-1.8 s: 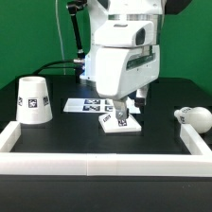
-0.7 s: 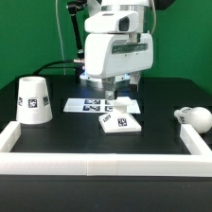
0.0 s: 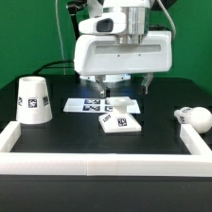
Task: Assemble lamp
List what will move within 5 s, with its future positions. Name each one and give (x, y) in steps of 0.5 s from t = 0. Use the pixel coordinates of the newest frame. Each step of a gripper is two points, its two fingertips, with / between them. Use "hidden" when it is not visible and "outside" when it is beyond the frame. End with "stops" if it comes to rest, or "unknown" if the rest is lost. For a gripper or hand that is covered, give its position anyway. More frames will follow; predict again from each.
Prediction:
white lamp base: (120, 117) (120, 117) (120, 117) (120, 117) (120, 117) (119, 117) (121, 119) (133, 127) (149, 136) (170, 143) (171, 144)
gripper: (108, 97)/(139, 94) (105, 94)/(137, 93) (104, 96)/(134, 94) (106, 101)/(135, 99) (105, 107)/(133, 104) (107, 106)/(129, 104) (107, 107)/(129, 105) (119, 116)/(142, 114) (132, 126)/(159, 124) (155, 131)/(184, 129) (155, 133)/(189, 131)

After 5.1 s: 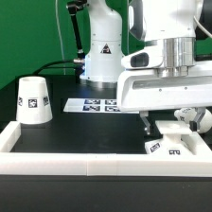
white lamp base: (172, 144) (172, 139) (169, 141) stops
gripper: (154, 133)/(190, 131) (158, 117)/(192, 114) (158, 101)/(188, 98) (163, 103)/(191, 99) (174, 106)/(198, 100) (183, 105)/(202, 99) (188, 104)/(209, 99) (184, 105)/(206, 98) (181, 107)/(202, 99) (179, 112)/(202, 106) (179, 115)/(203, 110)

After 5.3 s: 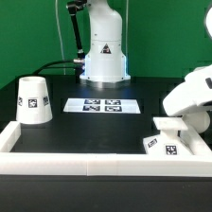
white lamp bulb: (193, 119) (191, 118) (191, 117) (182, 100) (172, 83) (166, 81) (162, 77) (159, 75) (159, 72) (163, 70) (170, 76)
gripper: (178, 117)/(202, 112) (179, 122)/(202, 117) (181, 124)/(200, 120) (174, 111)/(194, 105) (161, 93)/(182, 87) (155, 88)/(177, 83) (152, 86)/(175, 82) (149, 75)/(174, 73) (142, 74)/(167, 75) (159, 68)/(185, 68) (160, 70)/(186, 70)

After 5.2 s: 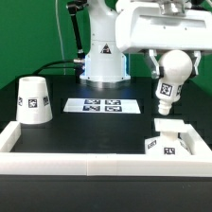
white lamp bulb: (173, 78) (176, 82) (177, 85) (178, 89) (178, 93) (177, 96) (177, 98) (178, 99) (178, 100) stops
gripper: (161, 76)/(187, 76) (160, 82)/(187, 83) (166, 82)/(193, 82) (167, 87)/(193, 87) (167, 92)/(193, 92) (167, 96)/(192, 96) (165, 95)/(191, 95) (162, 95)/(193, 95) (156, 82)/(188, 83) (158, 87)/(189, 86) (161, 90)/(192, 84)

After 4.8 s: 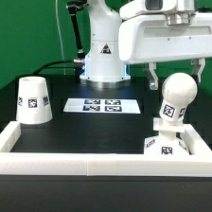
white lamp base: (167, 141) (167, 141) (167, 141) (167, 141) (166, 141) (163, 141) (161, 141) (164, 141) (167, 141) (170, 142) (171, 142)
white lamp bulb: (177, 100) (177, 100) (177, 101) (177, 101) (176, 101) (172, 101) (171, 101) (173, 100) (175, 99) (177, 99) (177, 99)
gripper: (160, 89)/(191, 85) (161, 92)/(191, 85) (161, 96)/(190, 88) (165, 98)/(194, 90) (167, 99)/(190, 92) (159, 100)/(183, 92) (158, 98)/(187, 94) (157, 97)/(190, 95) (158, 94)/(191, 95) (164, 92)/(193, 94) (167, 92)/(191, 96)

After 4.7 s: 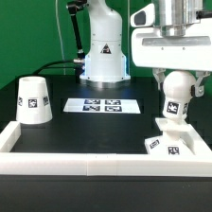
white lamp bulb: (178, 98) (177, 99) (177, 99) (177, 99) (178, 99) (178, 99) (177, 100) (176, 101) (175, 101) (173, 101) (172, 101)
gripper: (167, 91)/(194, 95) (167, 92)/(194, 96) (161, 95)/(197, 96) (162, 95)/(202, 93) (162, 96)/(196, 91) (165, 97)/(189, 91) (173, 99)/(181, 91) (181, 102)/(176, 94) (180, 104)/(168, 95) (178, 103)/(169, 96) (171, 103)/(173, 97)

